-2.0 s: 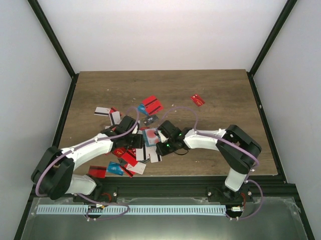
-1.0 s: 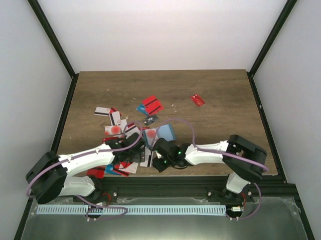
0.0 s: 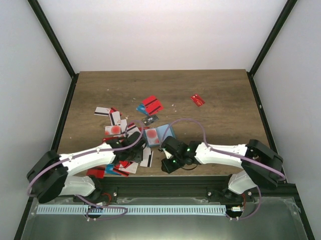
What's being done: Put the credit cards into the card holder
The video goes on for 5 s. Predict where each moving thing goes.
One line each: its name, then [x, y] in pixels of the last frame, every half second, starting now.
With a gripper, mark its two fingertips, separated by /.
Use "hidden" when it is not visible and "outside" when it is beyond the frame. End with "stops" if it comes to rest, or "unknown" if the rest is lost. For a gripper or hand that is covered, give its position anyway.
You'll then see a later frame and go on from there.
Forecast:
white card with black stripe: [142, 152] [143, 148] [152, 146] [157, 145] [160, 142] [163, 139] [165, 141] [166, 140] [153, 133] [150, 136] [152, 140]
robot's left gripper: [132, 154]/[141, 154] [139, 150]/[148, 150] [149, 147]/[156, 148] [155, 145]/[161, 147] [153, 142]/[162, 146] [152, 139]/[159, 143] [158, 141]/[161, 145] [165, 144]/[165, 144] [153, 133]/[153, 133] [149, 137]/[149, 137] [153, 141]/[153, 141]
robot's right gripper: [162, 169]/[166, 167] [153, 154]/[158, 152] [159, 142]/[163, 141] [160, 141]/[162, 141] [161, 140]/[161, 140] [165, 134]/[165, 134] [167, 137]/[167, 137] [167, 138]/[167, 136] [169, 125]/[177, 125] [167, 125]/[175, 125] [166, 126]/[173, 127]

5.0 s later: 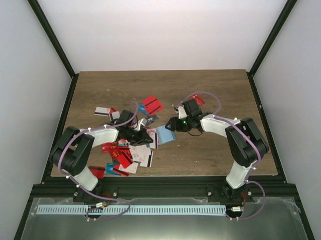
white card with black stripe: [152, 140] [155, 140] [156, 138] [157, 136] [157, 135] [158, 134] [159, 133] [160, 133] [161, 134] [162, 134] [164, 134]
robot's left gripper: [153, 141]/[153, 141] [154, 141]/[154, 141] [155, 139]/[155, 139] [156, 137]/[156, 137] [157, 135]/[157, 135] [157, 134]/[157, 134] [158, 134]/[158, 134] [160, 134]/[160, 134] [160, 134]/[160, 134] [160, 134]/[160, 134] [163, 135]/[163, 135]
robot's right gripper: [166, 127]/[173, 127] [166, 128]/[172, 129] [167, 132]/[172, 133] [167, 132]/[172, 133] [167, 133]/[172, 133] [168, 133]/[173, 133] [168, 135]/[173, 135] [172, 135]/[178, 135] [176, 133]/[180, 132] [177, 133]/[178, 133] [177, 134]/[177, 134]

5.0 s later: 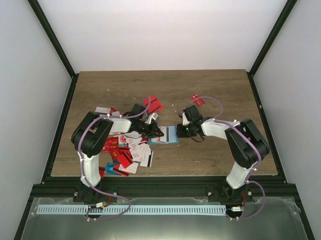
blue card holder: [164, 134] [162, 135] [157, 135] [152, 136] [151, 136] [151, 136] [151, 136] [152, 136] [158, 138] [162, 139] [163, 140]
white card with black stripe: [164, 134] [164, 134] [158, 134] [152, 135] [153, 135] [153, 135] [153, 135] [157, 135] [164, 136] [167, 137] [168, 137]
robot's left gripper: [163, 135]/[163, 135] [162, 136]/[164, 135] [155, 135]/[163, 133] [149, 134]/[162, 132] [146, 130]/[154, 130] [146, 134]/[152, 134] [149, 135]/[155, 136] [152, 137]/[157, 137] [160, 139]/[165, 139] [163, 136]/[166, 136] [162, 138]/[162, 138]
robot's right gripper: [177, 134]/[177, 134] [176, 134]/[177, 134] [175, 135]/[175, 135] [175, 136]/[175, 136] [173, 137]/[174, 137] [166, 136]/[166, 136] [166, 139]/[166, 139] [166, 138]/[166, 138] [174, 137]/[174, 137] [174, 132]/[175, 132] [170, 133]/[172, 133]

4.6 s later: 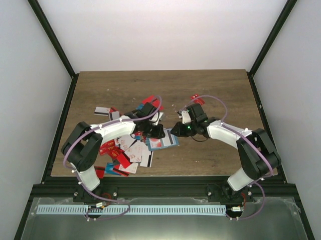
robot's right gripper: [171, 132]/[173, 132] [170, 132]/[172, 133] [170, 135]/[174, 136] [170, 135]/[175, 136] [171, 137]/[176, 138] [170, 137]/[175, 137] [172, 136]/[178, 136] [171, 136]/[176, 137] [169, 137]/[173, 137] [168, 136]/[173, 137] [165, 136]/[170, 136]

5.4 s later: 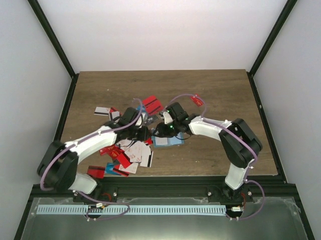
white card with red floral print: [136, 154] [136, 154] [136, 154] hidden hidden hidden [152, 145] [160, 143] [161, 142] [168, 137] [176, 131]
robot's left gripper: [147, 135]/[150, 135] [131, 144]/[140, 143] [128, 153]/[143, 152] [129, 158]/[144, 158] [131, 156]/[142, 156] [135, 156]/[144, 156] [148, 149]/[156, 150] [155, 147]/[163, 148] [158, 147]/[165, 148] [158, 140]/[170, 143] [152, 130]/[161, 131]
robot's right gripper: [153, 135]/[158, 135] [147, 136]/[152, 136] [148, 147]/[153, 147] [164, 138]/[169, 138] [167, 142]/[172, 142] [168, 141]/[173, 141] [168, 139]/[174, 140] [163, 142]/[168, 143] [163, 142]/[164, 142] [167, 137]/[167, 137] [180, 130]/[180, 130]

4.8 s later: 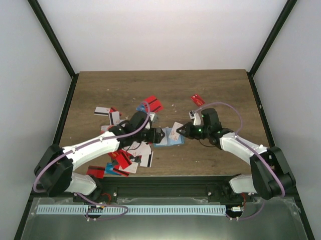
white card with red floral print: [176, 131] [176, 131] [176, 131] [175, 131] [174, 132] [170, 134] [166, 137] [164, 138] [165, 137] [167, 135] [168, 135]
robot's left gripper: [153, 133]/[164, 135] [157, 132]/[163, 132] [166, 133]/[168, 133] [168, 132]/[169, 132] [170, 132]/[170, 132] [161, 137]/[161, 137] [159, 139]/[159, 139] [161, 138]/[161, 138] [163, 137]/[163, 137] [164, 135]/[164, 135] [165, 134]/[165, 134]
robot's right gripper: [177, 130]/[178, 130] [179, 130]/[179, 130] [176, 130]/[176, 130] [176, 131]/[176, 131] [175, 131]/[175, 131] [178, 129]/[183, 130] [179, 133]/[183, 135] [179, 134]/[183, 136] [178, 136]/[181, 137] stops

